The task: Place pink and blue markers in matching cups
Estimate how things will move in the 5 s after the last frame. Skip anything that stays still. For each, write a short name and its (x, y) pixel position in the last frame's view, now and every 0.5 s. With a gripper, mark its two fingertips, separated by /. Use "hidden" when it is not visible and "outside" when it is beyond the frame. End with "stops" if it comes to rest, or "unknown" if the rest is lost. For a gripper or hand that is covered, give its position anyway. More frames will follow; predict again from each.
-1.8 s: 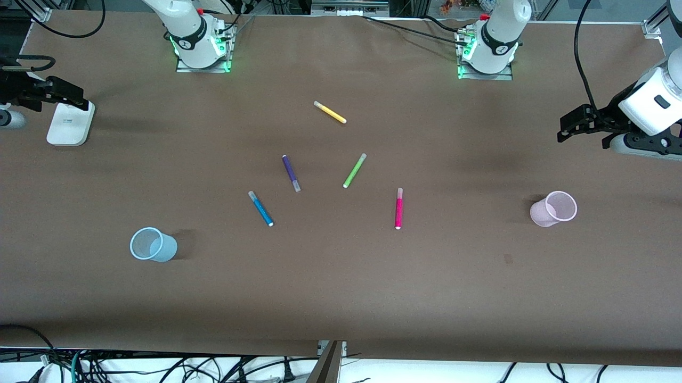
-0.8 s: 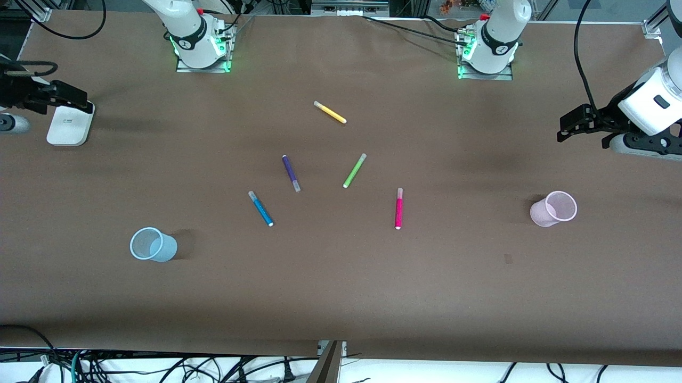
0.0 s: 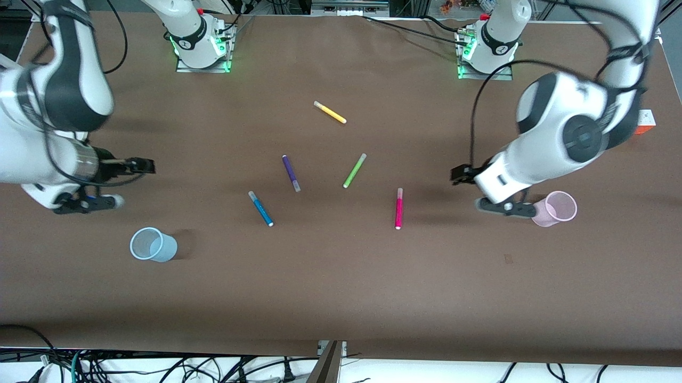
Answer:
blue marker: (261, 209) (261, 209) (261, 209) (261, 209) (261, 209) (261, 209) hidden hidden hidden (101, 222) (104, 235)
robot's left gripper: (456, 181)/(489, 187) (404, 191)/(433, 194) (395, 195)/(423, 199) (391, 198)/(413, 200) (402, 204)/(407, 204) (450, 189)/(456, 190) (535, 171)/(541, 175) (594, 184)/(599, 188) (596, 188)/(600, 192) (587, 189)/(591, 194) (575, 190)/(596, 212)
robot's right gripper: (116, 172)/(151, 169) (178, 208)/(208, 197) (218, 220)/(245, 206) (239, 215)/(265, 202) (241, 216)/(267, 204) (244, 213)/(266, 203) (257, 209)/(261, 206) (223, 214)/(228, 210) (142, 215)/(146, 210) (100, 229)/(102, 223) (107, 241)/(107, 235)

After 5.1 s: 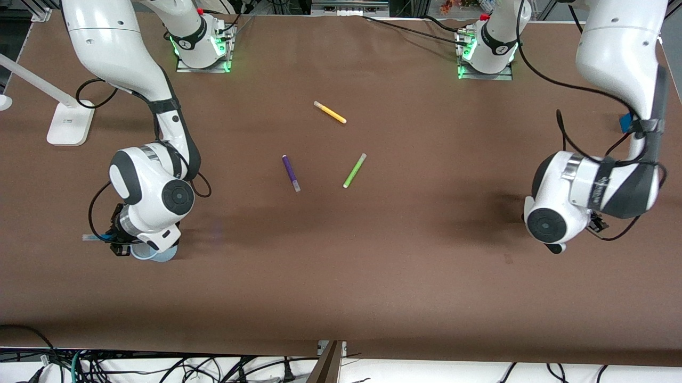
blue marker: (104, 237) (113, 241) (136, 246) (148, 249) stops
robot's left gripper: (571, 191)/(597, 215) (554, 189)/(594, 206) (544, 158)/(586, 166) (542, 154)/(584, 160) (561, 144)/(603, 151) (558, 143)/(600, 150) (557, 142)/(599, 149) (555, 141)/(596, 149) stops
robot's right gripper: (109, 241)/(109, 235) (115, 244)/(114, 238) (123, 246)/(123, 239) (122, 256)/(123, 227) (109, 232)/(128, 201) (88, 204)/(121, 182) (104, 160)/(143, 153) (42, 108)/(85, 108) (47, 92)/(90, 94) (53, 97)/(95, 99) (52, 97)/(94, 99)

